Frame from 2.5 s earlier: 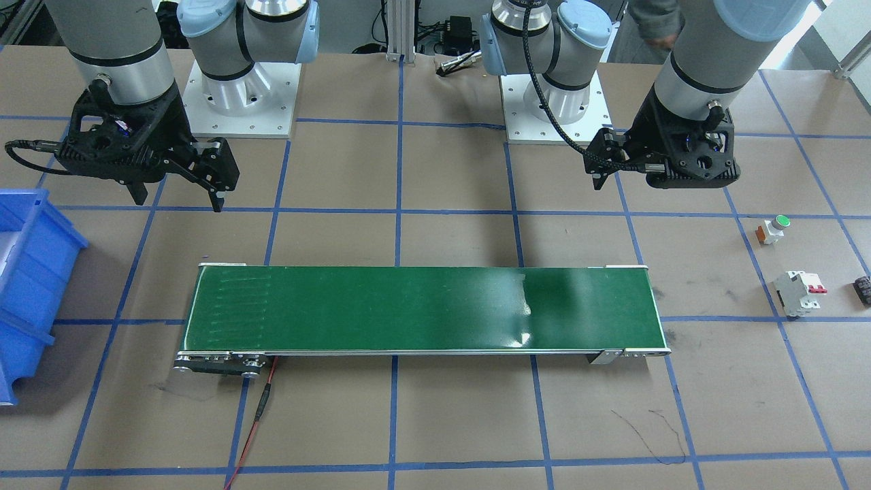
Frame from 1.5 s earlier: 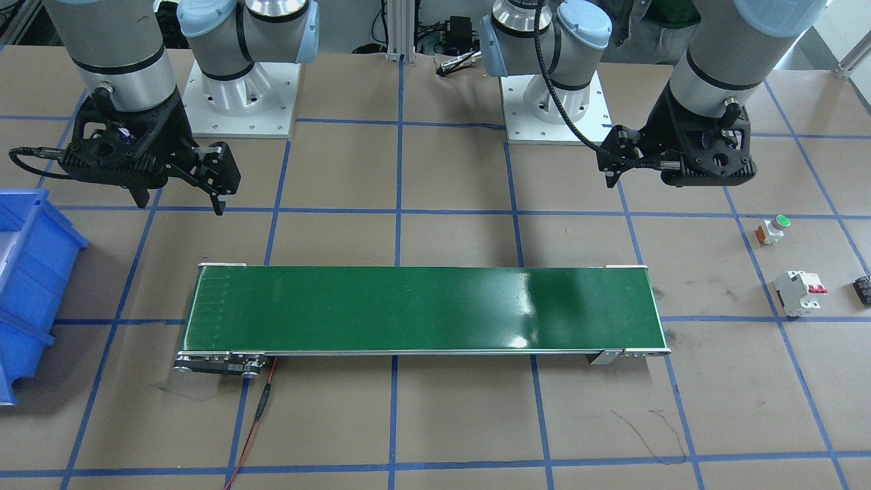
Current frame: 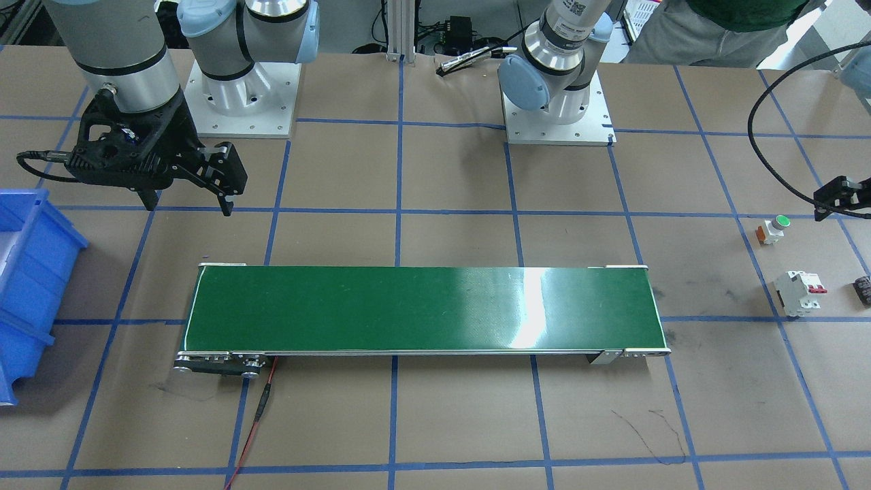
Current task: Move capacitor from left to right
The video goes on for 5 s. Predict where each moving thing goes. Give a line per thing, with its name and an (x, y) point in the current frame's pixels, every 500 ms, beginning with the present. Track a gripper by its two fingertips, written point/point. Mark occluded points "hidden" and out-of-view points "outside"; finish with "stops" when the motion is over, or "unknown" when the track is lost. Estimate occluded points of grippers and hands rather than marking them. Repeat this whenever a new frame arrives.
robot's left gripper: outside/(819, 218) outside/(844, 235) outside/(853, 248) outside/(855, 267) outside/(851, 273) outside/(843, 283) outside/(846, 286) outside/(851, 287) outside/(850, 288) outside/(853, 289) outside/(865, 286)

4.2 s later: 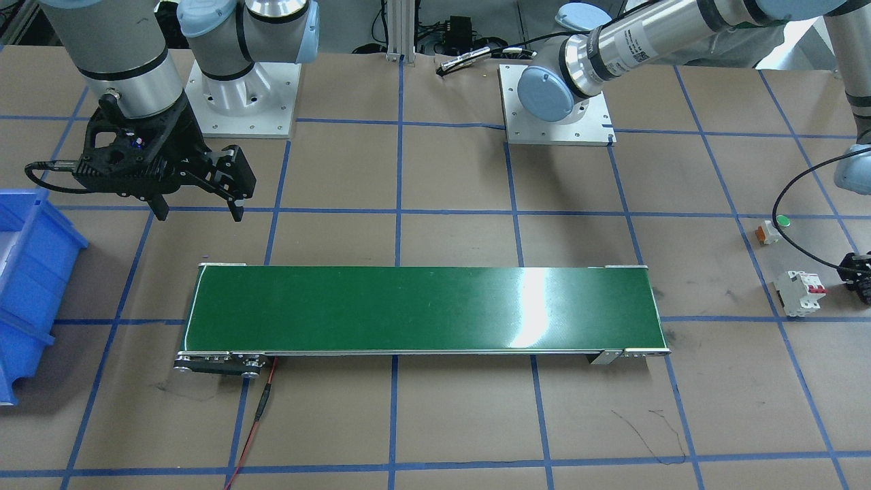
black cylindrical capacitor: (864, 290) hidden hidden hidden hidden (762, 272) (727, 278) (669, 289) (631, 298) (625, 305) (621, 308)
robot's left gripper: outside/(848, 289) outside/(860, 288) outside outside outside (810, 258)/(789, 260) (704, 272)/(683, 272) (653, 273)/(633, 271) (638, 296)/(619, 294) (634, 310)/(616, 308) (633, 309)/(615, 307)

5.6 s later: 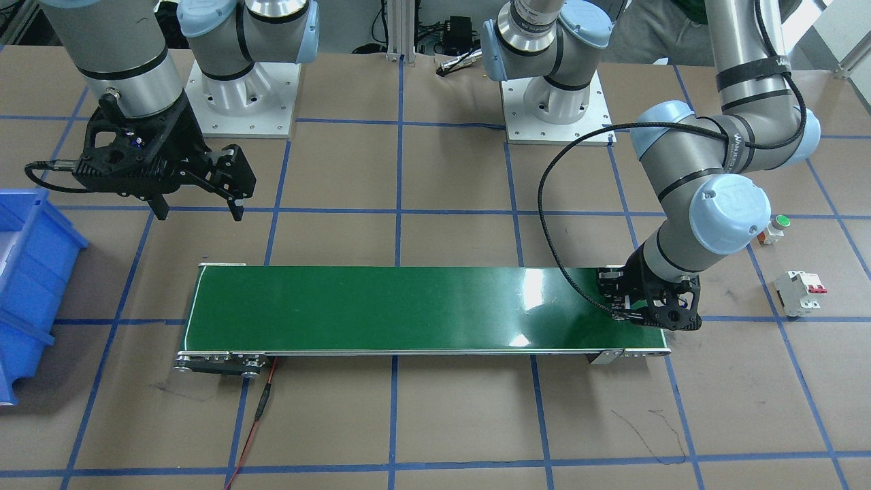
black cylindrical capacitor: (616, 308) (612, 308) (599, 308) (566, 308) (540, 308) (519, 308) (498, 308) (477, 307) (457, 306) (437, 306) (417, 306)
robot's left gripper: (625, 300)/(607, 298) (625, 302)/(606, 300) (649, 299)/(603, 295) (717, 299)/(653, 298) (749, 275)/(680, 277) (696, 258)/(630, 255) (666, 227)/(602, 218) (634, 220)/(573, 209) (634, 215)/(572, 204) (638, 213)/(576, 202) (640, 212)/(577, 201)
robot's right gripper: (238, 218)/(169, 216) (238, 218)/(169, 216) (237, 218)/(168, 216) (237, 218)/(168, 216) (247, 217)/(181, 217) (258, 222)/(196, 223) (274, 237)/(215, 242) (284, 258)/(227, 265) (290, 276)/(236, 285) (298, 283)/(246, 291) (297, 281)/(247, 288)

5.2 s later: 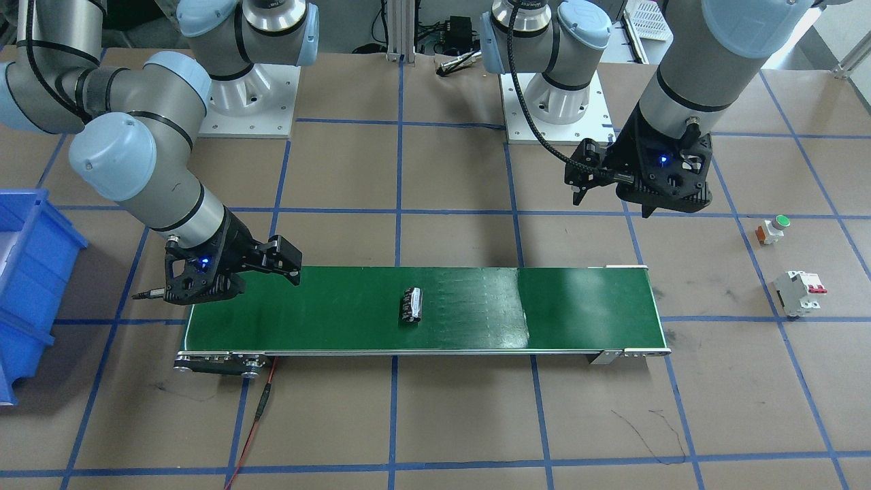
black cylindrical capacitor: (411, 306) (390, 305) (368, 305) (346, 305) (324, 305) (301, 305) (281, 305) (270, 306) (232, 300) (149, 285) (80, 272)
robot's right gripper: (296, 280)/(246, 287) (294, 278)/(246, 284) (292, 278)/(246, 284) (293, 279)/(248, 285) (295, 284)/(249, 289) (294, 287)/(249, 292) (292, 291)/(252, 295) (284, 304)/(256, 307) (271, 308)/(254, 310) (207, 297)/(186, 298) (78, 265)/(53, 265)

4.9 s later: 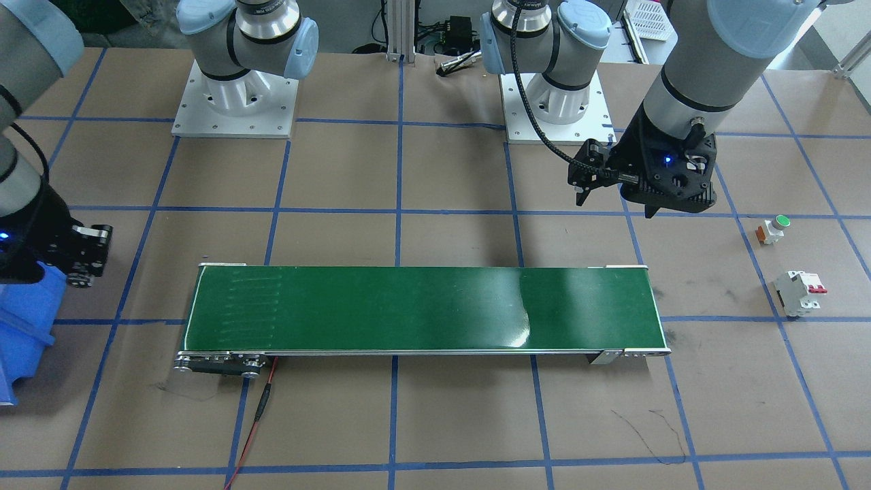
robot's right gripper: (103, 271)/(79, 271) outside outside outside (3, 283)/outside outside outside outside outside (117, 230)/(38, 227) (211, 223)/(138, 220)

